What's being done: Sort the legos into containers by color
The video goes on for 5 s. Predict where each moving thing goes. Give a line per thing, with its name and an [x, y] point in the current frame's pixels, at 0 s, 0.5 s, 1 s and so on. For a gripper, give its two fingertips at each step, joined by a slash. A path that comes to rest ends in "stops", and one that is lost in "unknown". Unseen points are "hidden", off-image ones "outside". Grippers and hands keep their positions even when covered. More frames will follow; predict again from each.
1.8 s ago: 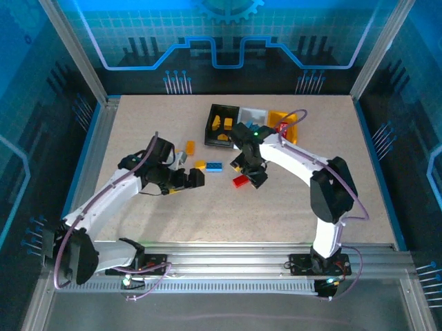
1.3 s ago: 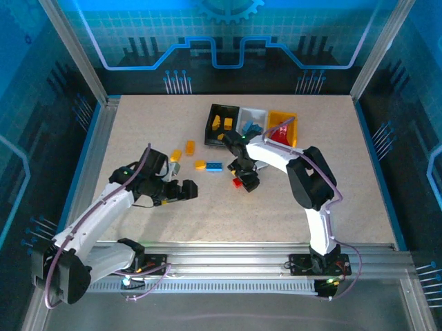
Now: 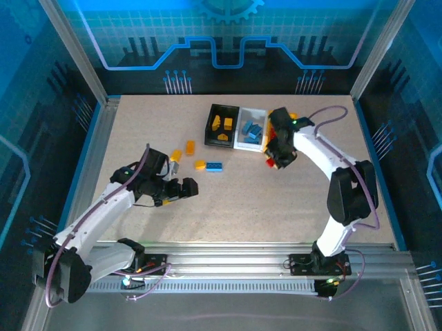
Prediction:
red lego brick: [274, 160] [279, 134] [279, 133] [279, 133] [279, 133] [279, 133] [279, 133] [279, 133] hidden [279, 133] [279, 133]
blue lego brick: [214, 167] [214, 167] [214, 167] [214, 167] [214, 167] [214, 167] [214, 166] [217, 152] [239, 132] [256, 126] [253, 128]
robot's left gripper: [175, 199]/[196, 193] [176, 196]/[197, 185] [178, 184]/[201, 175] [179, 174]/[201, 165] [168, 188]/[190, 178] [164, 192]/[186, 181] [164, 193]/[186, 182] [165, 190]/[186, 179] stops
robot's right gripper: [270, 159]/[275, 164] [275, 131]/[280, 135] [274, 130]/[283, 137] [249, 130]/[261, 132] [214, 166]/[218, 155] [215, 173]/[216, 159] [214, 170]/[215, 164] [215, 166]/[217, 160] [250, 118]/[255, 117] [252, 122]/[258, 123] [233, 127]/[245, 124]

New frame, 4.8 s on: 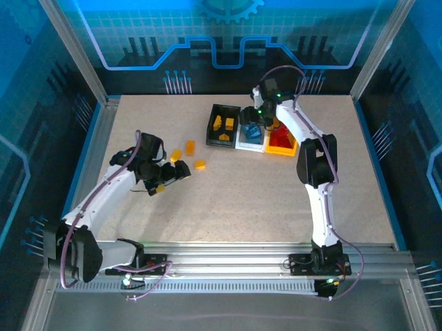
small yellow lego brick: [200, 165] hidden hidden [198, 162] [204, 181] [204, 181] [204, 181] [207, 172] [221, 143] [242, 124] [252, 115]
robot's left gripper: [165, 188]/[186, 176] [162, 190]/[183, 178] [154, 197]/[176, 185] [154, 199]/[176, 187] [158, 194]/[180, 182] [158, 192]/[179, 180] [154, 195]/[174, 181] [153, 195]/[174, 181] [153, 195]/[174, 181] [154, 190]/[174, 176] [153, 191]/[173, 177]
robot's right gripper: [242, 122]/[255, 123] [198, 165]/[200, 150] [199, 171]/[199, 156] [198, 171]/[198, 156] [211, 197]/[211, 183] [201, 189]/[202, 174] [203, 187]/[205, 172] [206, 181]/[207, 174] [214, 156]/[217, 150] [244, 119]/[250, 117] [251, 121]/[257, 121]

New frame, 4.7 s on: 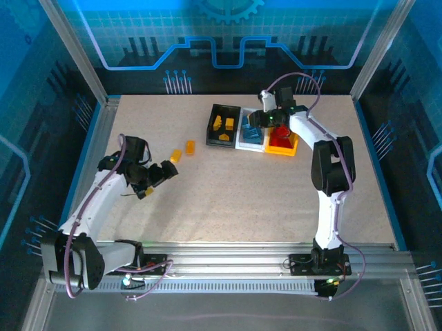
small yellow lego brick: [252, 118] [253, 114] [233, 116] [223, 126] stops
yellow lego brick: [176, 156] [176, 156] [176, 156] [176, 156] [176, 156] [176, 156] [174, 156] [173, 156] [173, 161] [184, 151] [197, 138]
robot's left gripper: [153, 190]/[174, 176] [153, 191]/[173, 177] [153, 191]/[173, 177] [153, 188]/[174, 175] [155, 160]/[177, 155] [165, 160]/[182, 160] [168, 160]/[179, 160] [171, 158]/[178, 158] [173, 165]/[179, 163] [186, 171]/[192, 166] [198, 150]/[201, 142]
robot's right gripper: [250, 121]/[256, 120] [249, 117]/[255, 117] [231, 112]/[238, 112] [227, 116]/[236, 115] [230, 134]/[238, 127] [241, 145]/[249, 137] [242, 147]/[251, 139] [241, 138]/[259, 123] [270, 113]/[292, 117] [260, 145]/[279, 155] [258, 150]/[276, 160]

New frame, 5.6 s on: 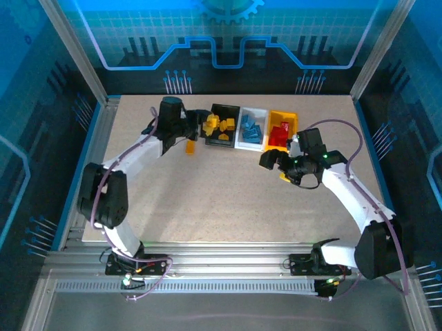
yellow lego brick: [212, 122] [224, 107] [226, 114] [223, 119] stops
long yellow lego brick: [190, 148] [190, 148] [190, 148] [190, 148] [190, 148] [190, 148] [190, 148] [189, 148] [185, 152] [189, 153] [207, 134]
robot's left gripper: [213, 126]/[214, 118] [227, 111]/[227, 102] [229, 115]/[229, 106] [229, 117]/[230, 104] [193, 123]/[206, 115] [180, 147]/[195, 146] [183, 146]/[196, 146] [184, 150]/[195, 150] [184, 153]/[190, 152] [188, 169]/[193, 165] [216, 125]/[220, 120]
robot's right gripper: [261, 164]/[279, 175] [263, 169]/[282, 181] [265, 175]/[283, 187] [264, 174]/[282, 186] [253, 171]/[272, 182] [241, 162]/[261, 170] [241, 160]/[262, 169] [237, 160]/[258, 168] [234, 161]/[255, 168] [239, 169]/[260, 176] [242, 173]/[263, 180]

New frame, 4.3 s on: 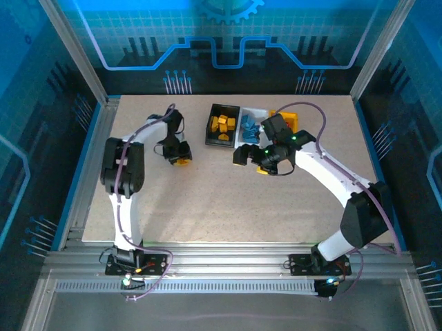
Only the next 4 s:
long yellow lego brick: [182, 159] [201, 140] [220, 121] [226, 133] stops
robot's left gripper: [182, 163]/[188, 162] [207, 147]/[212, 143] [222, 119]/[226, 115] [220, 122]/[228, 113] [203, 119]/[218, 106] [154, 151]/[176, 142] [125, 167]/[149, 159] [132, 163]/[155, 157] [140, 156]/[163, 154]
robot's right gripper: [236, 163]/[256, 170] [242, 175]/[263, 182] [245, 172]/[266, 179] [249, 174]/[271, 182] [253, 152]/[274, 159] [286, 125]/[310, 126] [286, 153]/[308, 151] stops

